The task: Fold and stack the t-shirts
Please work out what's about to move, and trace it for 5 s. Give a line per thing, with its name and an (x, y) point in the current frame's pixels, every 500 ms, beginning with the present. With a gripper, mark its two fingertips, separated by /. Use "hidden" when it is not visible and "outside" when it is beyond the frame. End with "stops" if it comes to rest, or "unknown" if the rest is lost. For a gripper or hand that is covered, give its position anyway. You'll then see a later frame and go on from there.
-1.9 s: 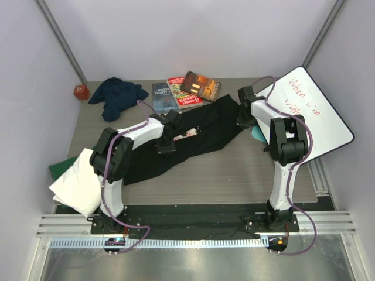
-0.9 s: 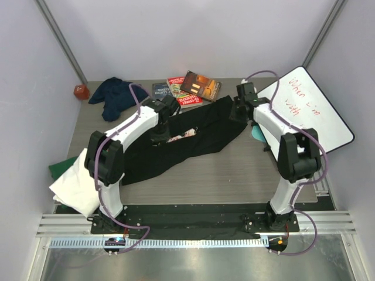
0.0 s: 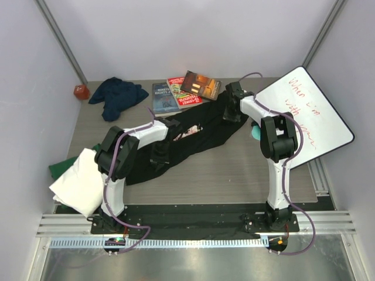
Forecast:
black t-shirt: (182, 136) (188, 139) (189, 143) stops
robot's left gripper: (156, 171)/(156, 171) (170, 175)/(170, 175) (182, 174)/(182, 174) (160, 156)/(163, 157) (141, 169)/(148, 169) (135, 174)/(143, 173) (138, 176)/(145, 175) (143, 175)/(143, 175) (140, 171)/(144, 171) (135, 174)/(145, 172) (138, 175)/(147, 173)
robot's right gripper: (228, 123)/(228, 123) (239, 117)/(239, 117) (239, 115)/(241, 116) (234, 111)/(238, 112) (229, 131)/(233, 132) (227, 130)/(231, 131) (227, 131)/(231, 132) (227, 131)/(231, 132) (227, 133)/(231, 134) (225, 139)/(230, 140) (225, 140)/(229, 141)

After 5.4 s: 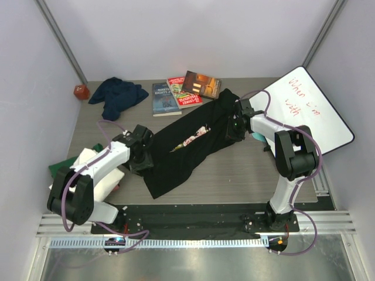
black t-shirt: (189, 143) (189, 143) (188, 142) (185, 142) stops
robot's left gripper: (141, 172)/(150, 169) (144, 169)/(152, 166) (150, 165)/(150, 165) (136, 156)/(136, 156) (134, 167)/(134, 167) (131, 170)/(131, 170) (130, 173)/(132, 173) (124, 169)/(131, 170) (126, 154)/(134, 154) (140, 167)/(143, 168) (138, 173)/(138, 173)
robot's right gripper: (225, 140)/(229, 141) (225, 140)/(229, 141) (225, 140)/(228, 141) (228, 139)/(228, 139) (228, 135)/(228, 135) (230, 134)/(230, 134) (234, 126)/(237, 127) (241, 111)/(244, 112) (241, 116)/(244, 117) (239, 121)/(241, 121) (238, 117)/(238, 117)

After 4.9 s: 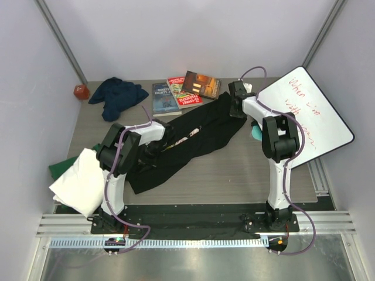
black t-shirt: (182, 141) (187, 143) (194, 145) (200, 148) (200, 147) (200, 147) (199, 147) (199, 146) (202, 146) (206, 148) (206, 148)
robot's left gripper: (139, 172)/(139, 172) (142, 175)/(142, 175) (159, 182)/(159, 182) (171, 186)/(173, 186) (180, 167)/(182, 168) (181, 170)/(183, 171) (187, 190)/(187, 190) (186, 193)/(186, 193) (194, 196)/(194, 196) (205, 204)/(205, 204) (194, 163)/(194, 163)
robot's right gripper: (238, 117)/(238, 117) (238, 115)/(238, 115) (239, 109)/(239, 109) (238, 107)/(242, 108) (239, 101)/(243, 102) (231, 130)/(233, 131) (230, 137)/(230, 137) (228, 123)/(228, 123) (229, 121)/(230, 121) (237, 118)/(240, 119) (236, 107)/(236, 107)

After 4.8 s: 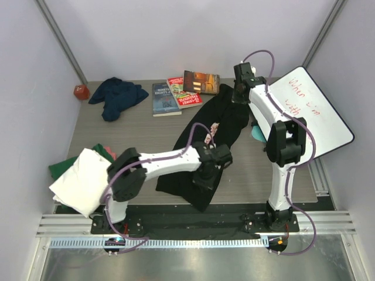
robot's left gripper: (204, 190)/(204, 190) (187, 166)/(187, 166) (185, 177)/(185, 177) (186, 178)/(186, 178) (183, 173)/(185, 173) (161, 160)/(169, 160) (163, 174)/(171, 173) (161, 174)/(169, 172) (156, 180)/(164, 178) (157, 184)/(168, 181) (164, 187)/(171, 184)
robot's right gripper: (238, 103)/(238, 103) (236, 112)/(236, 112) (235, 109)/(235, 109) (232, 107)/(234, 107) (238, 102)/(243, 103) (230, 144)/(236, 146) (223, 173)/(230, 175) (218, 195)/(226, 198) (209, 195)/(216, 198) (208, 196)/(215, 199) (203, 199)/(209, 202)

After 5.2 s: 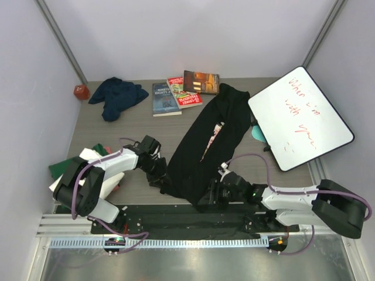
black t-shirt: (206, 148) (206, 148) (206, 148) (207, 148) (209, 144) (213, 135) (216, 128) (217, 126) stops
robot's left gripper: (164, 187)/(171, 184) (164, 187)/(171, 184) (164, 187)/(171, 184) (167, 186)/(167, 186) (167, 185)/(167, 185) (179, 154)/(179, 154) (187, 134)/(187, 134) (192, 118)/(192, 118) (198, 117)/(198, 117) (201, 118)/(201, 118) (201, 121)/(201, 121)
robot's right gripper: (200, 203)/(207, 206) (201, 206)/(208, 208) (199, 206)/(206, 208) (204, 208)/(204, 208) (204, 200)/(204, 200) (202, 176)/(202, 176) (215, 155)/(215, 155) (226, 143)/(226, 143) (235, 137)/(235, 137) (238, 139)/(238, 139) (239, 141)/(239, 141)

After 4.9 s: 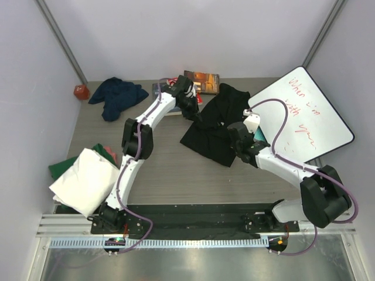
black t-shirt: (217, 125) (217, 125) (217, 124) (217, 124) (217, 124) (217, 125) (217, 125) (217, 125) (217, 125) (211, 145) (207, 155)
robot's left gripper: (202, 121)/(202, 121) (197, 120)/(197, 120) (196, 117)/(198, 117) (198, 119)/(204, 116) (198, 114)/(204, 109) (196, 113)/(202, 108) (177, 107)/(183, 103) (199, 134)/(199, 134) (197, 143)/(197, 143) (194, 167)/(194, 167) (180, 196)/(180, 196)
robot's right gripper: (240, 140)/(240, 140) (237, 139)/(237, 139) (237, 137)/(237, 137) (231, 136)/(239, 138) (235, 125)/(243, 128) (235, 123)/(243, 125) (241, 104)/(250, 107) (228, 133)/(233, 134) (223, 145)/(223, 145) (218, 162)/(218, 162) (220, 179)/(220, 179)

